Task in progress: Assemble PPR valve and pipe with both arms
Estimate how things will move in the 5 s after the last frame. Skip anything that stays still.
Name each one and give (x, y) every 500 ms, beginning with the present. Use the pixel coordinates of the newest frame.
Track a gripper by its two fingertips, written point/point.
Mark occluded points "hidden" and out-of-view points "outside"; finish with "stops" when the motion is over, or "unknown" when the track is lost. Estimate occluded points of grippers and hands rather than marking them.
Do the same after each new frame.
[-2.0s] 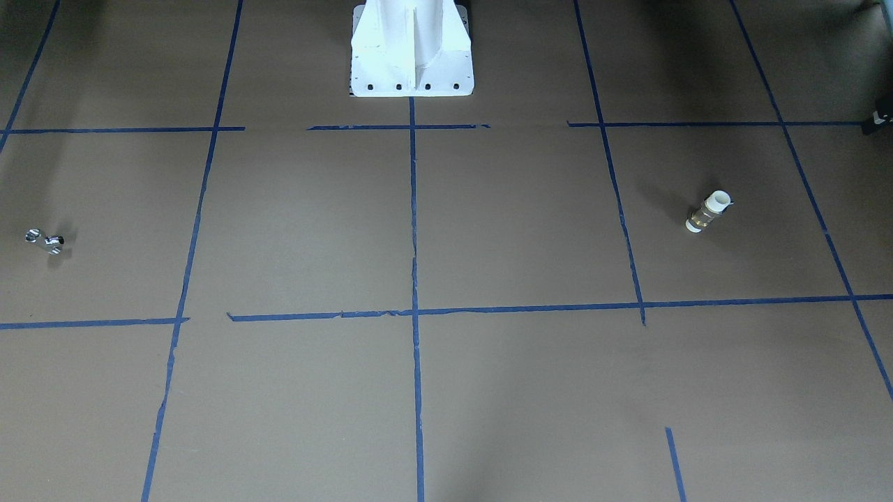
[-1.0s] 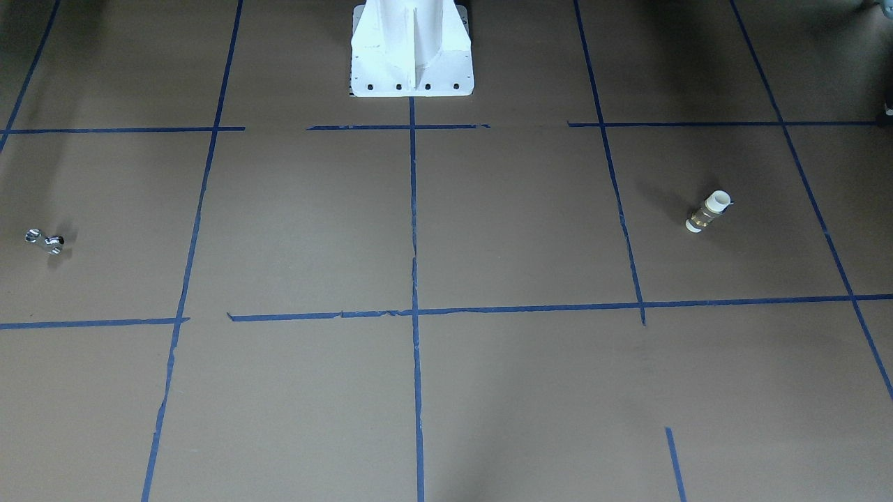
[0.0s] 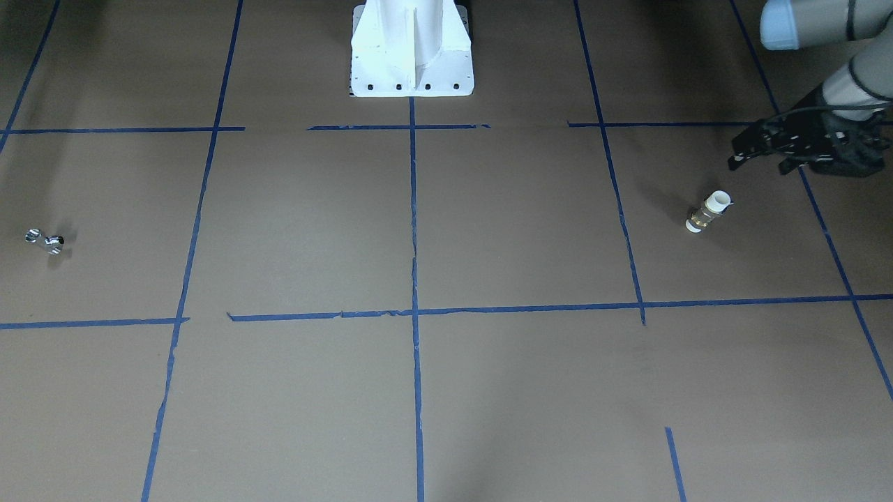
white and brass PPR valve: (707, 212) (707, 212) (707, 212) (705, 211) (668, 210) (541, 208) (442, 209) (429, 220) (416, 232) stops
robot's left gripper: (781, 170)/(734, 166) (754, 200)/(706, 198) (742, 204)/(697, 201) (728, 205)/(704, 204) (710, 204)/(692, 203) (556, 194)/(538, 193) (439, 206)/(420, 206) (421, 226)/(401, 228) (424, 224)/(405, 226) (423, 222)/(404, 224) (430, 215)/(388, 219)

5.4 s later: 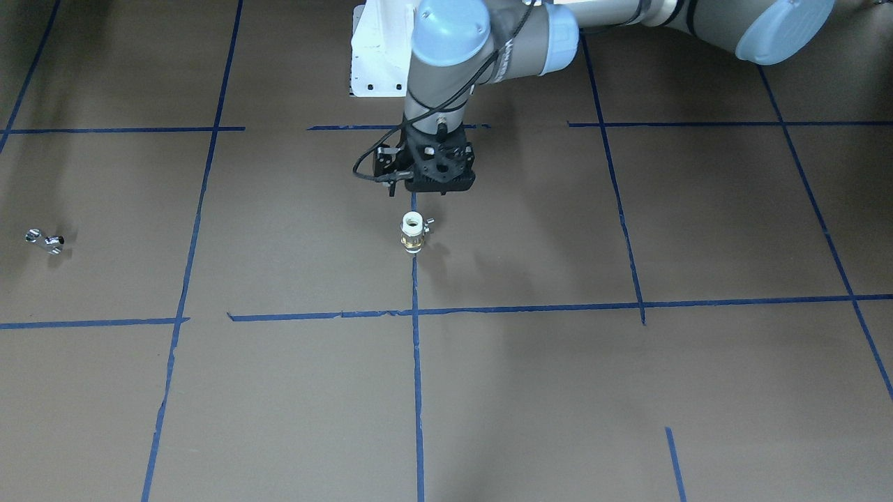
small chrome pipe fitting: (45, 241) (45, 241) (45, 241) (45, 241) (45, 241) (45, 241) (45, 241) (55, 239) (72, 236) (90, 232) (203, 212)
robot's left gripper: (439, 195)/(392, 196) (453, 177)/(407, 176) (453, 174)/(406, 173) (454, 174)/(407, 173) (455, 173)/(407, 172) (458, 170)/(410, 168) (459, 169)/(411, 167) (460, 168)/(412, 166) (460, 166)/(412, 163) (471, 160)/(423, 157) (502, 158)/(455, 156)
robot's right gripper: outside outside (54, 225)/outside (60, 226)/(7, 250) (52, 217)/(5, 248) (51, 220)/(9, 251) (51, 222)/(12, 252) (49, 228)/(22, 249) (48, 234)/(33, 246) (82, 225)/(66, 236) (202, 208)/(185, 216)

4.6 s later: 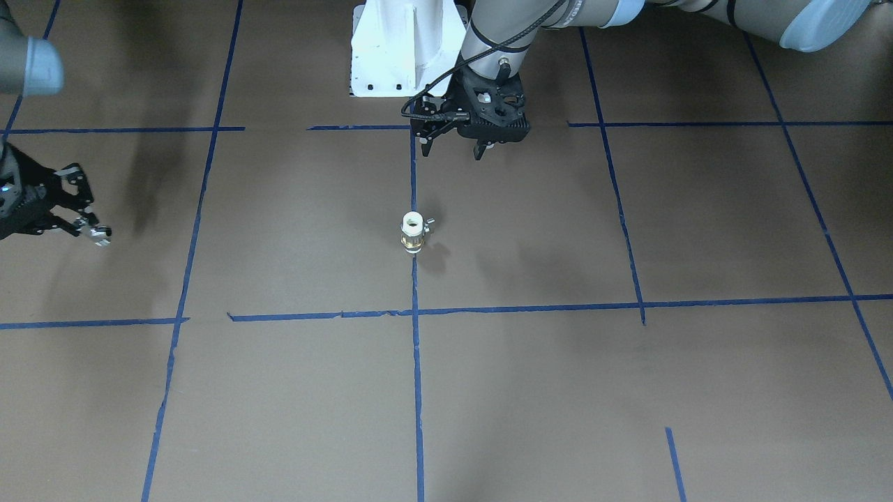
small chrome pipe fitting: (92, 231) (221, 209) (308, 197) (372, 192) (419, 192) (423, 204) (420, 209) (416, 214) stops
robot's left gripper: (474, 159)/(426, 156) (506, 158)/(459, 157) (535, 168)/(490, 166) (555, 173)/(511, 170) (556, 173)/(512, 170) (556, 173)/(512, 170) (555, 173)/(511, 170) (554, 172)/(510, 169) (554, 172)/(510, 169) (554, 172)/(510, 170) (565, 175)/(521, 172)
robot's right gripper: (93, 224)/(76, 234) (222, 205)/(206, 212) (341, 168)/(324, 171) (406, 171)/(388, 170) (429, 191)/(412, 187) (430, 197)/(413, 193) (426, 205)/(409, 201) (424, 210)/(407, 205) (423, 211)/(404, 206) (440, 216)/(397, 205) (401, 205)/(348, 194)

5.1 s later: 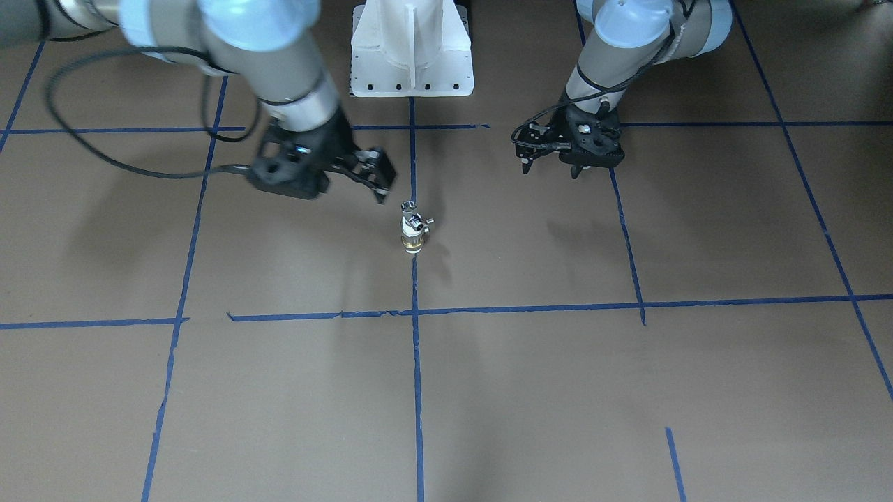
robot's left gripper: (571, 177)/(526, 173) (638, 191)/(590, 183) (737, 188)/(686, 177) (871, 167)/(817, 150) outside/(887, 132) outside/(892, 125) outside outside outside stops
robot's right gripper: (382, 201)/(329, 191) (203, 200)/(143, 200) (30, 198)/outside outside outside outside stops

